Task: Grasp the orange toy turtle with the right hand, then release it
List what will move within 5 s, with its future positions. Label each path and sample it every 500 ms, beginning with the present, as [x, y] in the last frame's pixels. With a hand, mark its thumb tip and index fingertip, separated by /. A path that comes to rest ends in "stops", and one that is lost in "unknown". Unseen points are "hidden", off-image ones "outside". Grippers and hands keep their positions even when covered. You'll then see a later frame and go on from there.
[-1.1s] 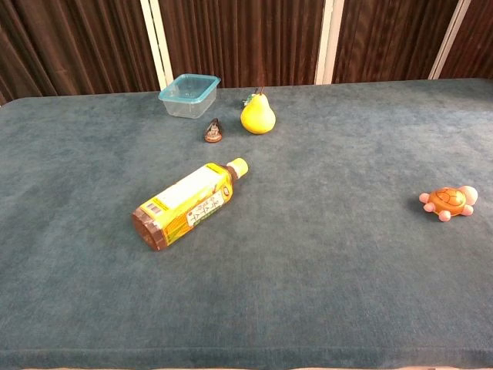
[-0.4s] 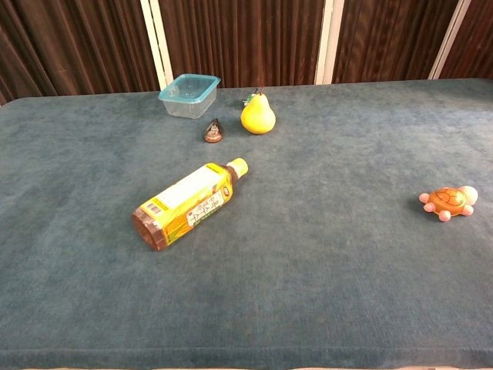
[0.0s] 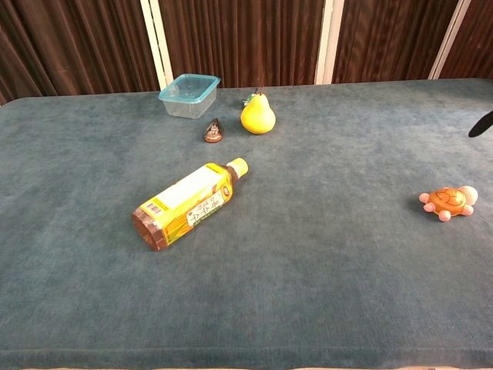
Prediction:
orange toy turtle: [449, 202] [449, 202] [449, 202] [451, 199] [459, 194] [461, 207] [461, 207] [464, 207] [471, 202] [471, 206] [467, 208]
right robot hand: [491, 190]/[470, 136] [472, 207]/[452, 170] [461, 215]/[448, 183] [459, 203]/[453, 190] [461, 196]/[458, 185] [476, 227]/[441, 146] [471, 214]/[449, 167] [460, 219]/[454, 196] [460, 209]/[465, 194] [469, 218]/[464, 189] [491, 235]/[449, 153]

